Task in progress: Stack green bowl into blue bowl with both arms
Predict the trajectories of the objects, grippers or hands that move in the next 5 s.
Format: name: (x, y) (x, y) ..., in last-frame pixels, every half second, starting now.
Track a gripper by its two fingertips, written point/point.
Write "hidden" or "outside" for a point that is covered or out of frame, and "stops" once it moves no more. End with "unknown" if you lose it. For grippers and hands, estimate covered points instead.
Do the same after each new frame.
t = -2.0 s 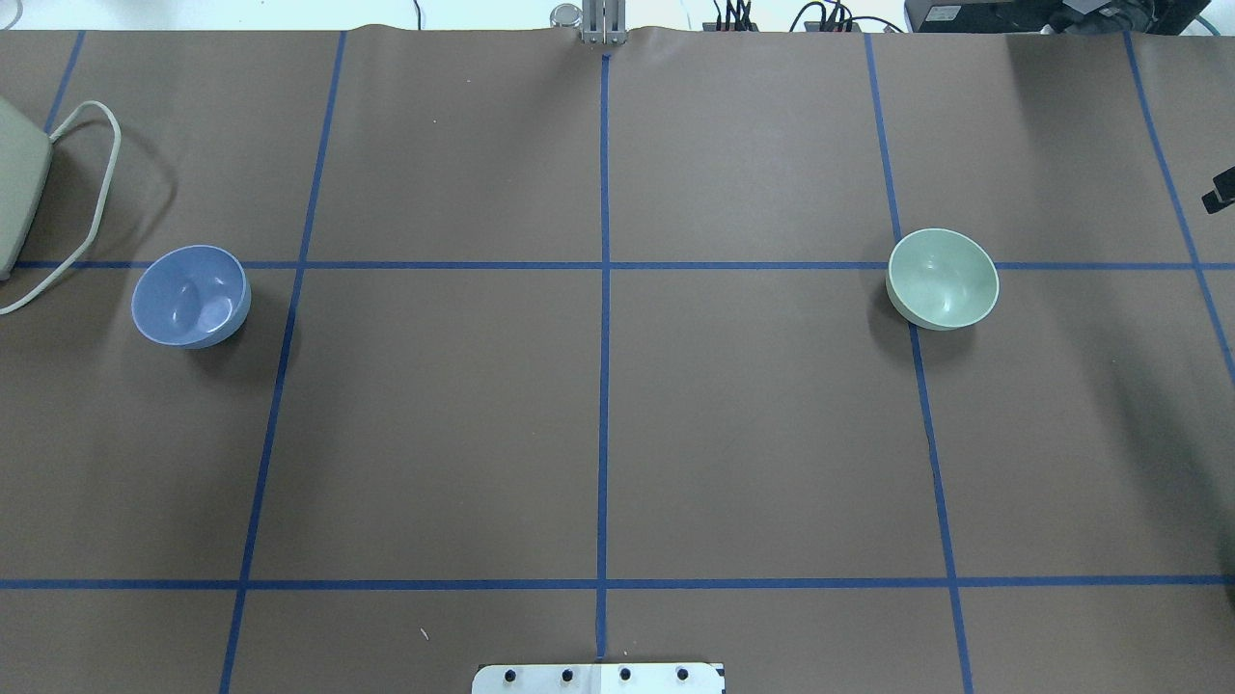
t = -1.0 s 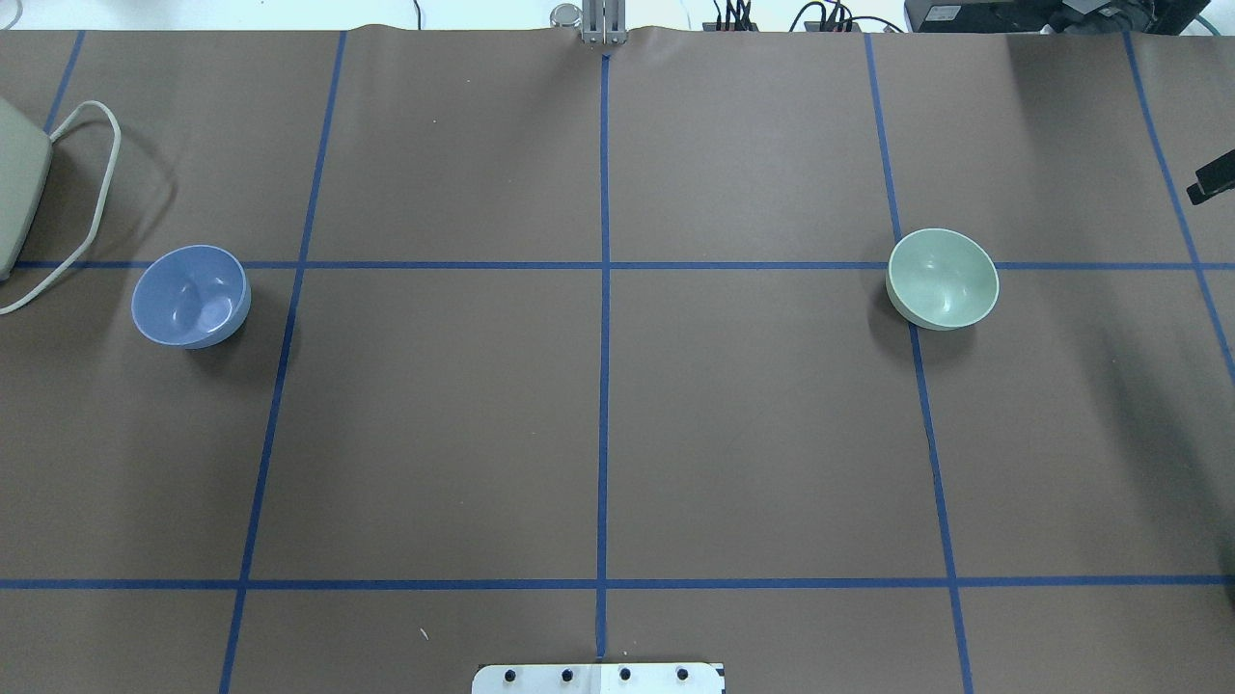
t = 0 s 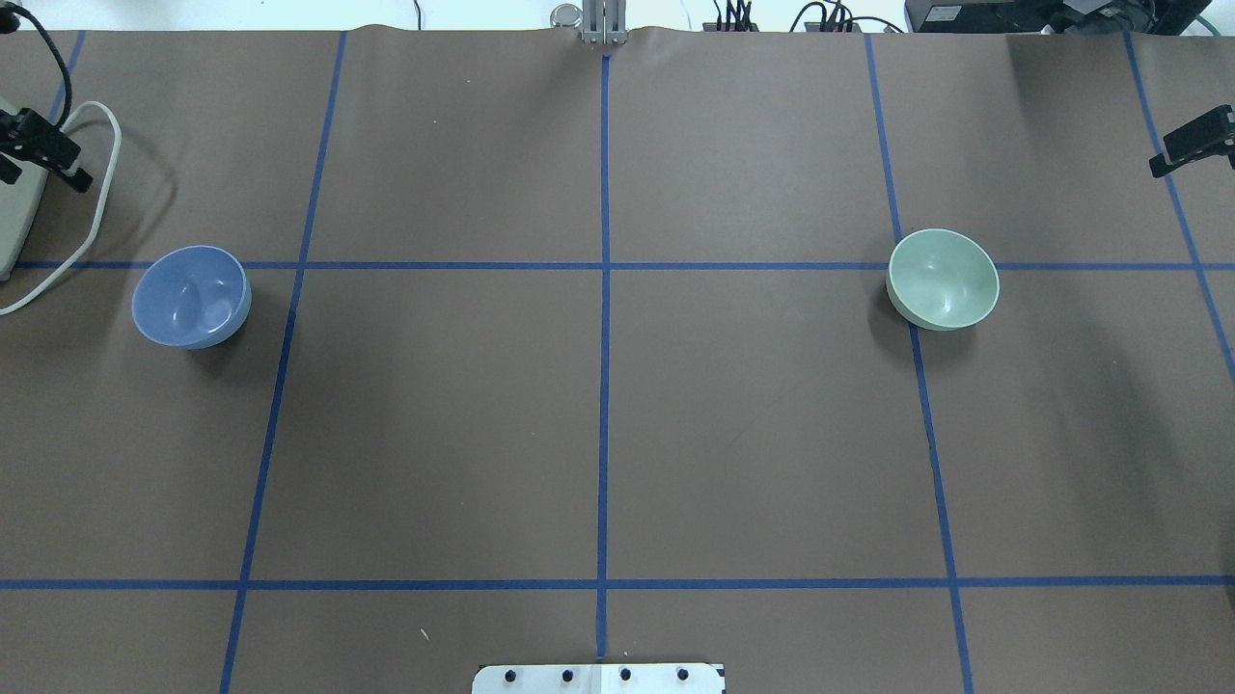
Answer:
blue bowl: (191, 297) (191, 297) (191, 297) (191, 297) (191, 297) (191, 297) (197, 294) (217, 281) (241, 260) (343, 238) (471, 280)
robot's left gripper: (17, 176)/(82, 185) (81, 206)/(145, 215) (114, 232)/(172, 242) (109, 247)/(165, 257) (124, 264)/(179, 273) (134, 278)/(182, 286) (154, 284)/(175, 287) (168, 285)/(170, 286) (189, 265)/(192, 265) (282, 245)/(285, 244) (416, 298)/(419, 298)
robot's right gripper: (1157, 171)/(1229, 162) (1127, 148)/(1201, 142) (1113, 150)/(1187, 143) (1112, 150)/(1186, 144) (1111, 151)/(1185, 145) (1110, 152)/(1183, 145) (1109, 152)/(1183, 146) (1105, 155)/(1179, 148) (1063, 184)/(1135, 178) (977, 217)/(1043, 213) (928, 229)/(990, 226)

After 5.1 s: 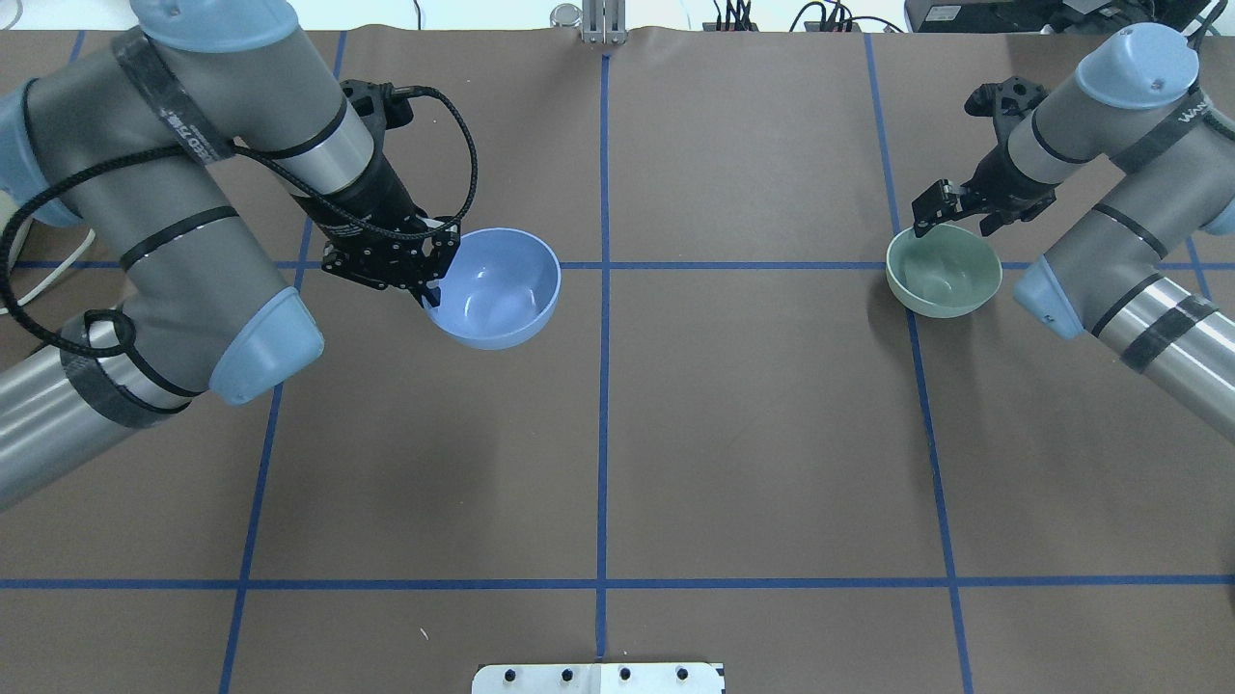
blue bowl: (492, 287) (511, 298) (515, 299) (519, 300) (542, 309) (571, 320) (592, 330) (596, 337) (601, 350) stops
green bowl: (944, 270) (950, 273) (951, 274) (951, 274) (951, 274) (951, 274) (951, 273) (950, 272) (946, 270) (936, 255) (923, 237)
robot's left gripper: (427, 301)/(431, 300) (453, 311)/(457, 310) (455, 312)/(458, 311) (457, 313)/(460, 313) (486, 322)/(489, 321) (527, 338)/(530, 337) (539, 342)/(542, 342) (542, 350)/(545, 350) (549, 365)/(552, 364) (551, 368)/(554, 368) (538, 368)/(575, 362)
robot's right gripper: (922, 231)/(983, 229) (920, 224)/(980, 225) (953, 242)/(1014, 242) (980, 269)/(1039, 266) (968, 273)/(1026, 270) (962, 270)/(1020, 268) (970, 272)/(1001, 271) (985, 275)/(988, 275) (984, 274)/(987, 274) (978, 272)/(981, 272) (977, 249)/(980, 249)

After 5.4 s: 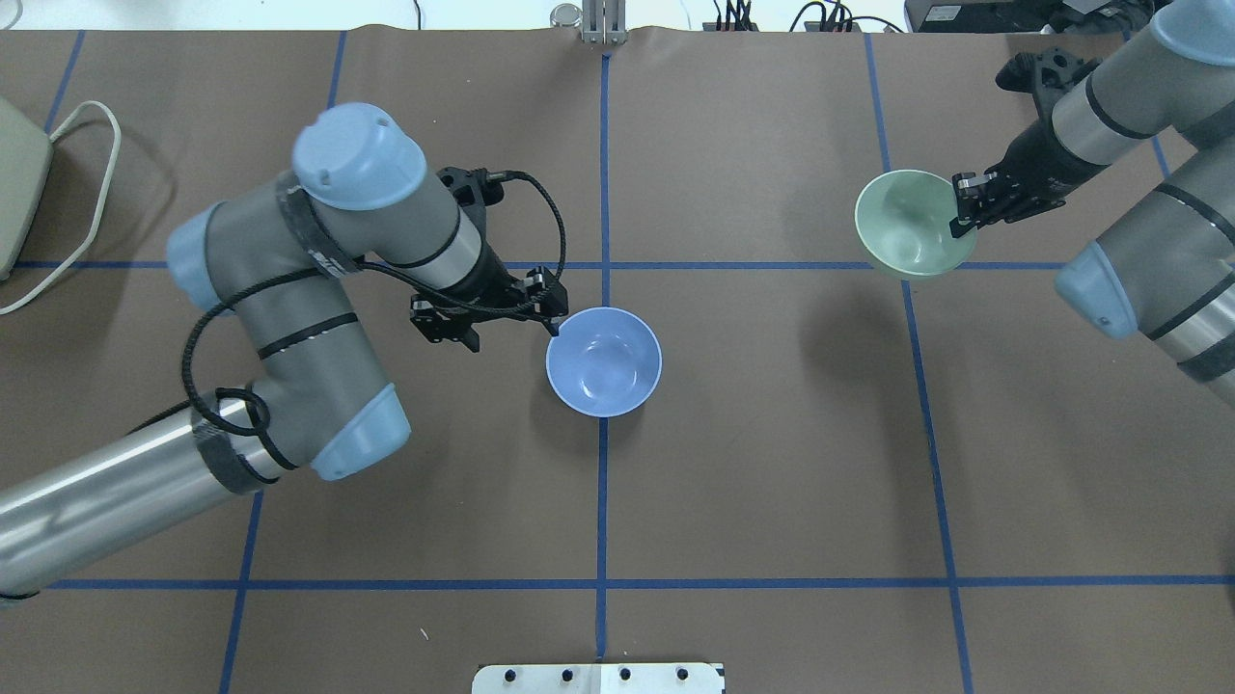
green bowl: (915, 224) (820, 254) (726, 284) (645, 310) (623, 316) (602, 323) stops
robot's left gripper: (480, 344)/(552, 330) (357, 308)/(430, 298) (217, 278)/(293, 284) (57, 250)/(130, 267) outside/(30, 259) outside outside stops
robot's right gripper: (951, 233)/(954, 233) (837, 260)/(840, 260) (747, 294)/(750, 295) (690, 333)/(693, 334) (657, 346)/(660, 347) stops

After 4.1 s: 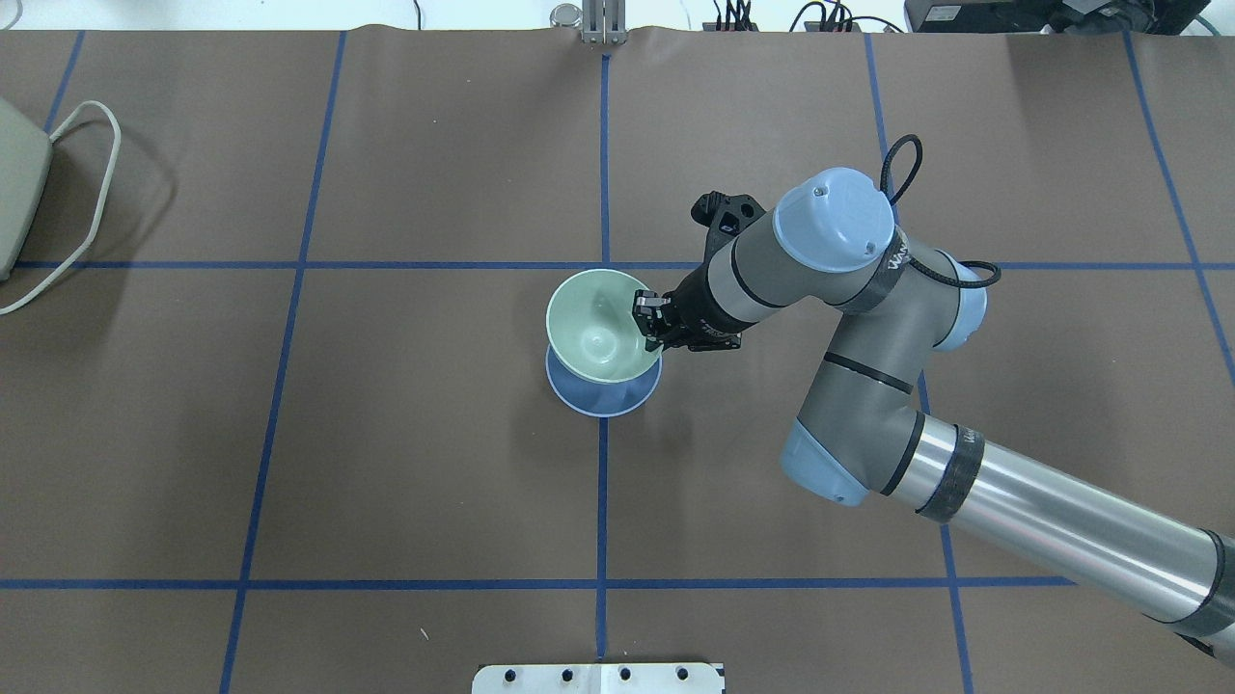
green bowl: (606, 326) (607, 328) (607, 330) (609, 337) (611, 347) (608, 354) stops
robot's right gripper: (653, 344)/(656, 345) (650, 346)/(654, 347) (654, 349)/(657, 350) (654, 353)/(657, 354) (648, 357)/(658, 359) (627, 356)/(677, 369) (628, 325)/(695, 346) (770, 212)/(835, 232) (971, 119)/(1037, 125) (1161, 92)/(1227, 86) (1217, 100)/outside

